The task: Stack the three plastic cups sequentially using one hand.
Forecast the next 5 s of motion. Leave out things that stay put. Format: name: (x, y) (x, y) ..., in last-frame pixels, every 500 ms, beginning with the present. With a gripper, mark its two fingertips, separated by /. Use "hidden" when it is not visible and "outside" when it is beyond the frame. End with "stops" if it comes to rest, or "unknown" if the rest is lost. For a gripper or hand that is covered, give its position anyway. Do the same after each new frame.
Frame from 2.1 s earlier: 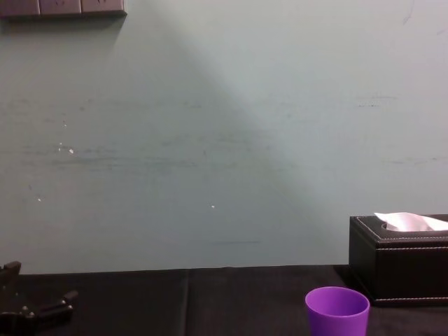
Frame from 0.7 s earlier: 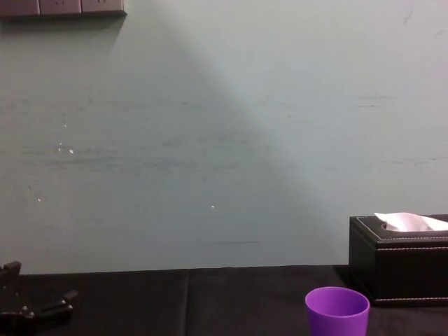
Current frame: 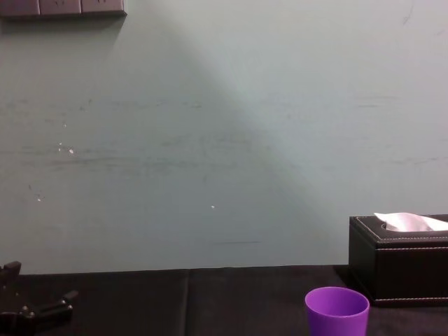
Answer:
blue plastic cup: hidden (446, 322) (434, 279) (411, 263) (380, 264) (349, 265) (337, 276) (338, 293) (338, 310) stops
right gripper: outside outside (414, 255)/(447, 242) (394, 255)/(428, 242) (361, 256)/(394, 242) (329, 256)/(361, 242) (316, 261)/(350, 245) (316, 269)/(356, 250) (316, 277)/(361, 255) (322, 279)/(370, 256) (375, 296)/(419, 271)

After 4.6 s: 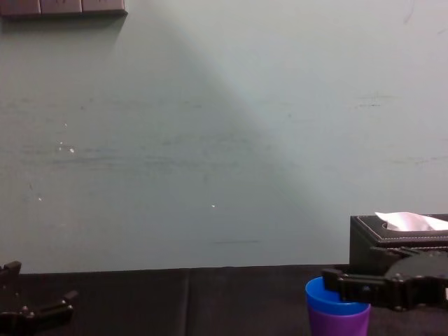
right gripper: (324, 279)/(372, 255) (388, 300)/(430, 274) outside outside outside outside outside outside outside outside (371, 309)/(416, 286)

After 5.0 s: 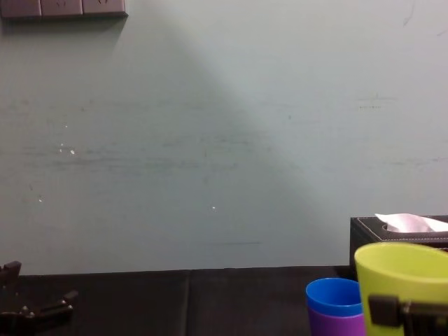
lime green plastic cup: (405, 301) (384, 272) (363, 242) (343, 242) (337, 250) (338, 261) (341, 273) (339, 289) (337, 305) stops
right gripper: (371, 309)/(416, 286) (351, 273)/(392, 255) (332, 237)/(367, 223) (313, 236)/(346, 222) (307, 244)/(340, 230) (309, 257)/(342, 242) (312, 268)/(346, 251) (310, 268)/(350, 249) (309, 267)/(354, 246) (378, 264)/(418, 244) (429, 290)/(447, 266)

